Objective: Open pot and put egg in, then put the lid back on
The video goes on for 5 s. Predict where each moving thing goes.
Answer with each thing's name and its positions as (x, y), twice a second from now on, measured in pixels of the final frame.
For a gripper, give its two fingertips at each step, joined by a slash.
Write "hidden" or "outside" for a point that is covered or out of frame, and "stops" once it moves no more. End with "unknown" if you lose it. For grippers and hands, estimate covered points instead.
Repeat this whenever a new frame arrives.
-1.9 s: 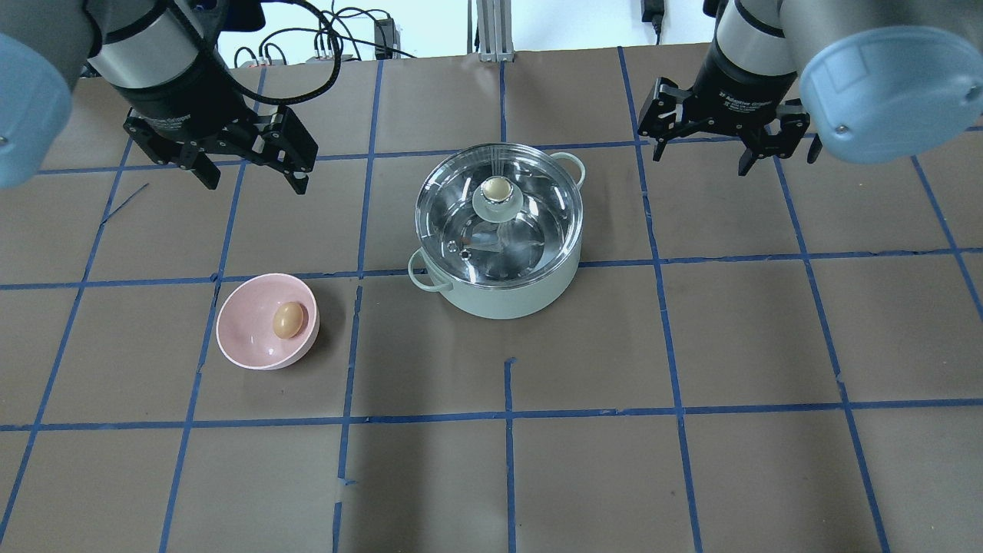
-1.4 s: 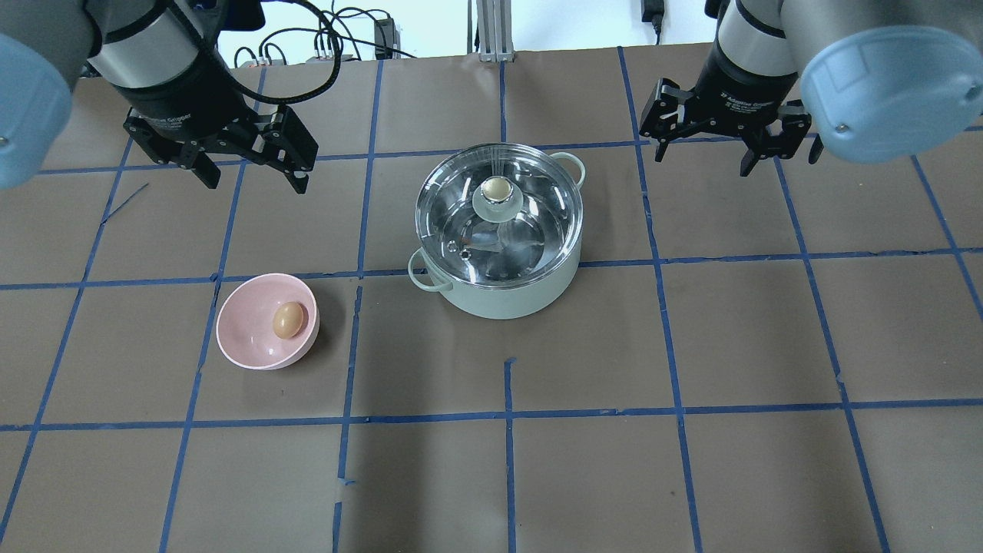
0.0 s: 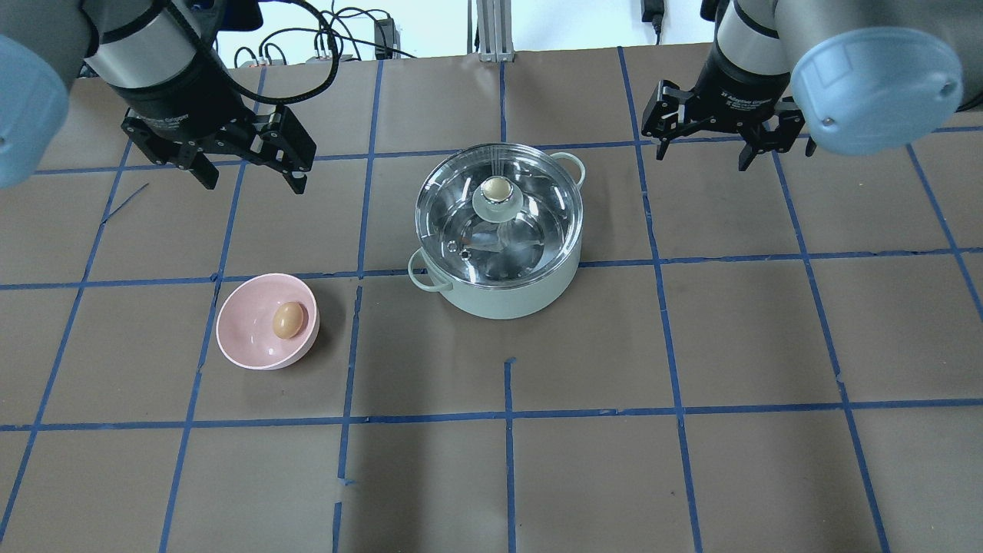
robot's right gripper: (663, 155)/(739, 166) (664, 156)/(739, 167) (662, 160)/(736, 170) (661, 163)/(734, 173) (655, 168)/(726, 178) (646, 163)/(716, 174) (597, 164)/(667, 174) (537, 169)/(603, 184) (488, 178)/(551, 195) (469, 180)/(530, 196) (508, 177)/(573, 187)

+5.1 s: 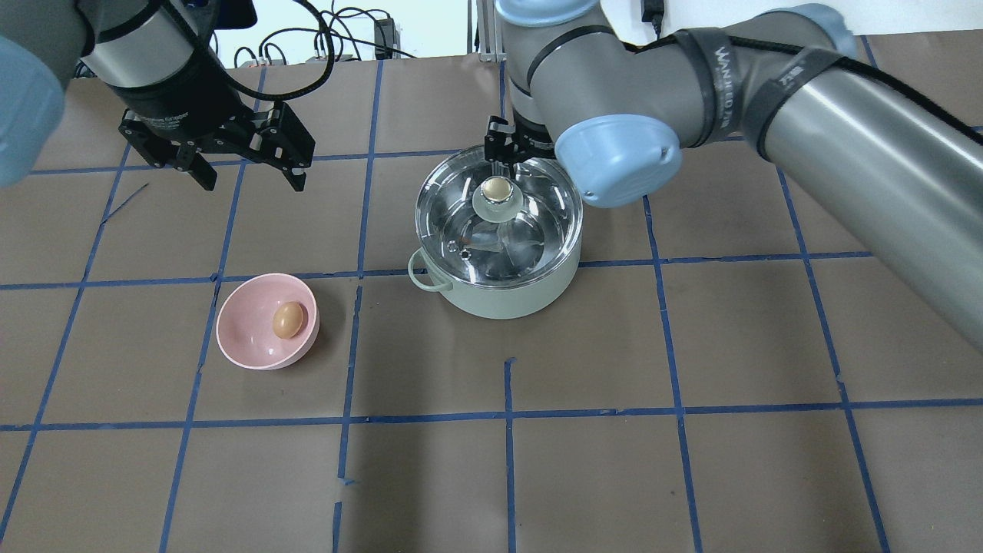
robot's left gripper: (217, 184)/(300, 184) (217, 184)/(299, 184) (217, 184)/(299, 184) (210, 192)/(292, 191) (211, 266)/(281, 257) (222, 320)/(281, 314) (238, 345)/(294, 339) (244, 347)/(299, 341) (244, 345)/(299, 339) (244, 343)/(298, 337) (244, 337)/(297, 333)
robot's right gripper: (518, 174)/(584, 183) (603, 153)/(676, 161) (641, 154)/(715, 160) (648, 150)/(723, 156) (633, 148)/(707, 157) (547, 154)/(613, 169) (477, 189)/(539, 202) (463, 201)/(525, 209) (468, 188)/(530, 190) stops

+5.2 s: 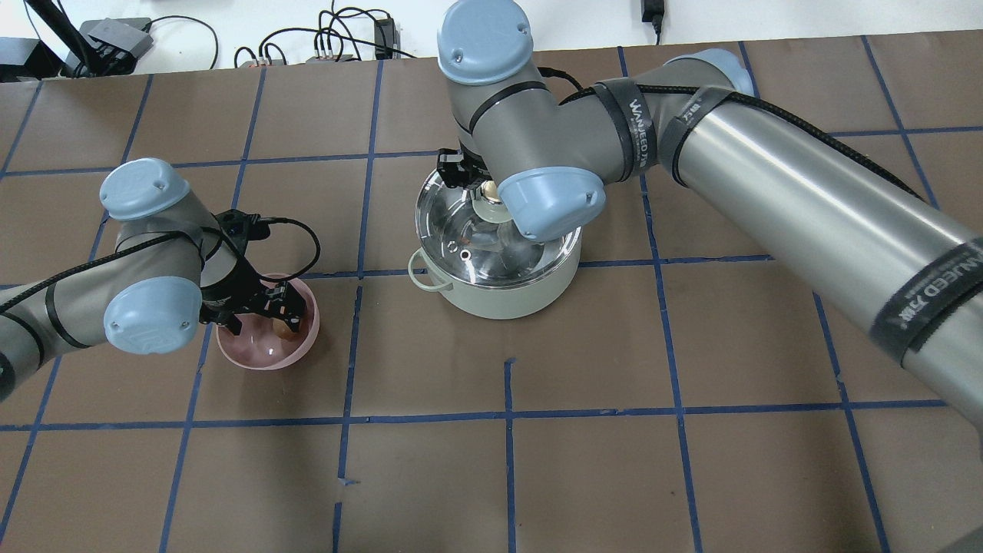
glass pot lid with knob: (499, 215) (537, 191) (575, 167) (705, 143) (737, 146) (739, 155) (737, 158) stops
brown egg: (287, 321) (287, 322) (287, 322) (287, 323) (287, 323) (287, 324) (285, 324) (282, 324) (280, 325) (277, 321) (271, 307)
robot's left gripper: (245, 333)/(299, 330) (248, 328)/(301, 327) (250, 325)/(301, 325) (251, 325)/(302, 325) (254, 328)/(303, 329) (258, 330)/(307, 332) (259, 322)/(306, 325) (266, 322)/(304, 324) (273, 323)/(299, 324) (272, 322)/(298, 323) (266, 307)/(294, 309)
robot's right gripper: (475, 193)/(526, 195) (486, 189)/(519, 191) (541, 143)/(577, 146) (700, 111)/(742, 113) (724, 112)/(766, 114) (724, 123)/(767, 126) (723, 124)/(765, 127) (720, 130)/(763, 133) stops

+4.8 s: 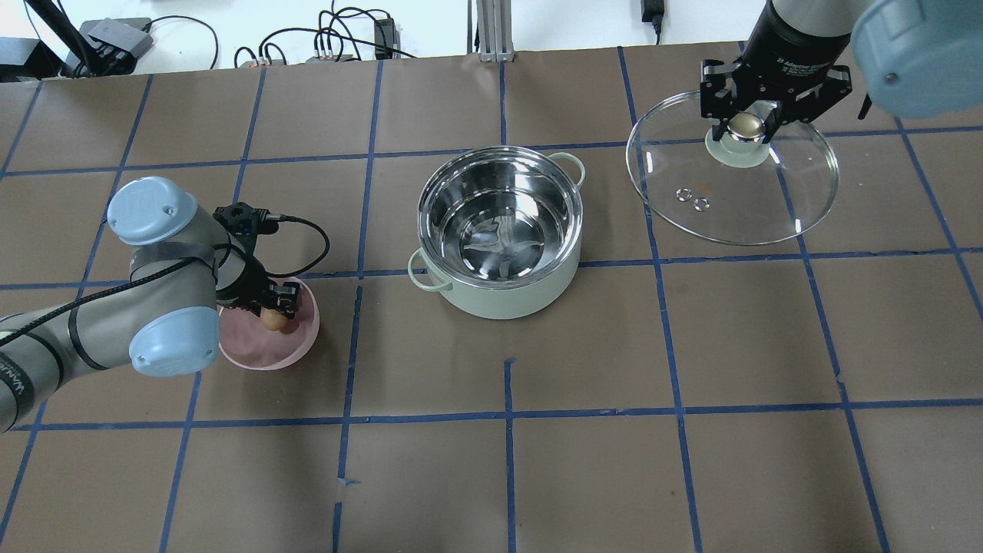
glass pot lid with knob: (733, 166) (738, 164) (743, 164) (748, 163) (745, 168) (739, 178) (737, 181) (683, 193) (592, 197) (528, 205) (487, 211)
brown egg: (275, 315) (265, 295) (360, 257) (466, 217) (489, 230) (492, 237) (497, 240) (526, 238) (550, 235) stops
robot's left gripper: (269, 315)/(296, 317) (258, 296)/(288, 297) (331, 238)/(364, 239) (455, 215)/(486, 219) (485, 227)/(513, 232) (486, 235)/(513, 241) (466, 222)/(519, 235) (408, 206)/(477, 219) (282, 223)/(364, 227) (240, 221)/(321, 228) (239, 220)/(319, 228)
robot's right gripper: (719, 135)/(761, 138) (723, 134)/(766, 136) (733, 131)/(776, 133) (734, 131)/(777, 133) (731, 136)/(774, 139) (725, 146)/(766, 150) (721, 150)/(762, 153) (674, 162)/(714, 167) (579, 168)/(615, 176) (506, 176)/(540, 186) (478, 180)/(511, 191)

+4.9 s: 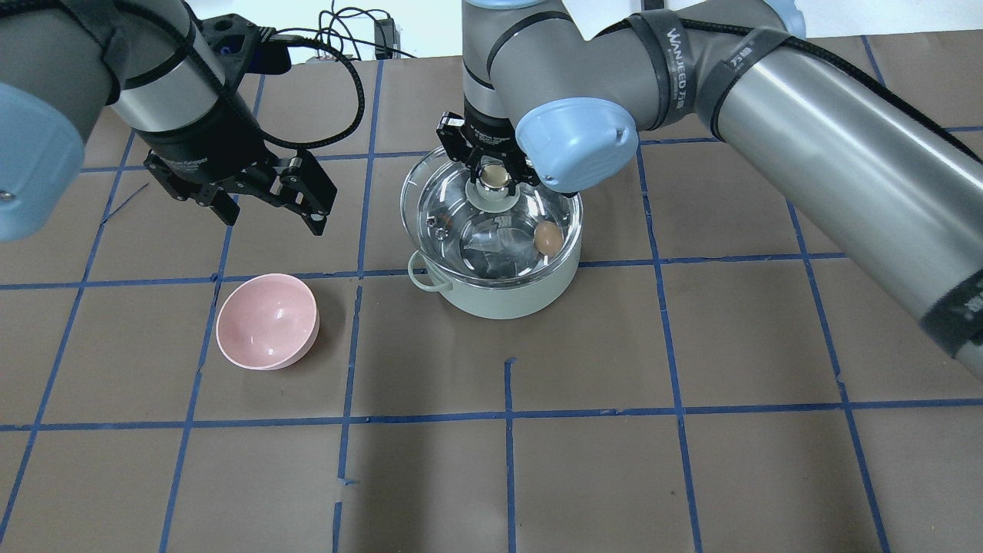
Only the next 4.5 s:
robot's right gripper: (479, 179)/(513, 190) (475, 186)/(509, 195) (478, 190)/(512, 199) (479, 196)/(512, 204) (479, 197)/(512, 205) (474, 194)/(515, 204) (470, 189)/(519, 202) (497, 159)/(551, 172) (614, 106)/(686, 122) (687, 116)/(764, 133)

